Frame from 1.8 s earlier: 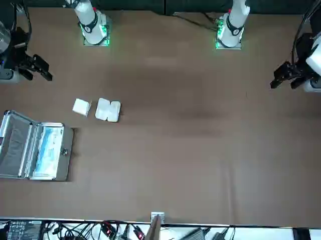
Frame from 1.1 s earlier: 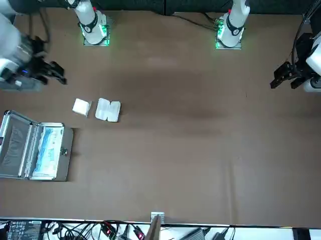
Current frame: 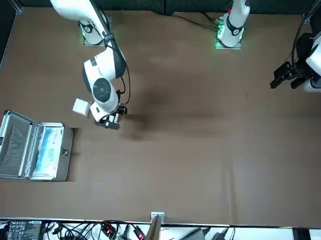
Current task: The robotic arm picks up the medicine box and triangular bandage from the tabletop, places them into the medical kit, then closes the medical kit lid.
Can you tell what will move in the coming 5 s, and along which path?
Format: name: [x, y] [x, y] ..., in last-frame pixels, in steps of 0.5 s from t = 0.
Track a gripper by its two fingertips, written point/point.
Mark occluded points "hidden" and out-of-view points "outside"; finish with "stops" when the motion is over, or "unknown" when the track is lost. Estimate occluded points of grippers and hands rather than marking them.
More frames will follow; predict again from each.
white plastic medicine box: [108, 110] [108, 110] [108, 110] [108, 110] hidden hidden hidden hidden [32, 133] [33, 135] [35, 136]
left gripper: [122, 113]/[108, 113] [120, 112]/[107, 111] [118, 111]/[108, 110] [112, 110]/[109, 110] [106, 110]/[103, 110] [94, 110]/[91, 110] [68, 113]/[65, 112] [42, 119]/[40, 119] [34, 125]/[33, 128] [32, 128]/[32, 132] [33, 131]/[32, 135]

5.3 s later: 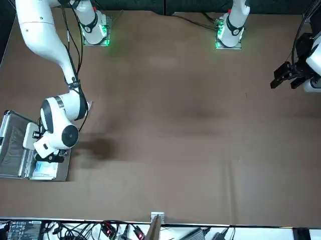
white plastic medicine box: [37, 137] [38, 137] [39, 136] [42, 137] [45, 139] stops
left gripper: [34, 133]/[33, 136] [31, 132]/[30, 136] [30, 131]/[29, 136] [34, 132]/[30, 137] [42, 134]/[33, 139] [48, 137]/[35, 140] [57, 136]/[42, 138] [72, 128]/[58, 129] [87, 118]/[72, 119] [91, 109]/[78, 110] [89, 106]/[77, 106]

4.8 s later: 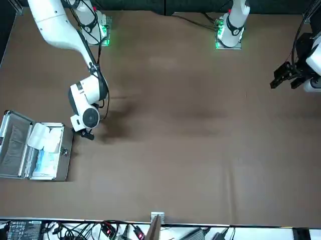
white triangular bandage packet: hidden hidden hidden hidden [80, 125] [58, 133] [45, 148] [33, 163] [38, 169] [25, 161] [30, 160]
left gripper: [89, 106]/[77, 106] [88, 106]/[77, 105] [84, 106]/[80, 106] [85, 111]/[81, 111] [81, 122]/[77, 122] [62, 129]/[58, 129] [50, 144]/[46, 144] [37, 158]/[34, 159] [36, 161]/[33, 163] [29, 155]/[26, 157] [30, 154]/[27, 155]

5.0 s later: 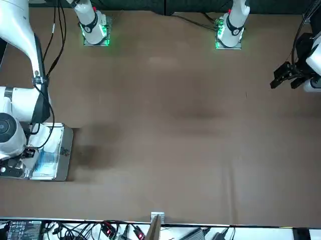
white triangular bandage packet: [30, 160] [30, 160] [30, 160] [33, 161] [40, 161] stops
silver medical kit with hinged lid: [35, 149] [35, 149] [35, 149] [35, 149] [35, 149] [35, 149] [35, 149] [35, 149] [35, 149] [38, 149] [47, 150]
left gripper: [30, 154]/[27, 155] [31, 155]/[28, 157] [33, 157]/[29, 159] [37, 159]/[30, 161] [44, 160]/[30, 163] [42, 151]/[26, 154] [18, 136]/[1, 140] outside outside [7, 137]/[4, 140] [26, 143]/[24, 146]

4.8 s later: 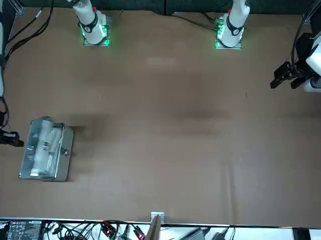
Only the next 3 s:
left gripper: [24, 143]/[22, 146] [30, 143]/[28, 145] [34, 125]/[32, 128] [37, 108]/[36, 111] [43, 96]/[36, 98] [50, 84]/[35, 86] [53, 79]/[34, 79]

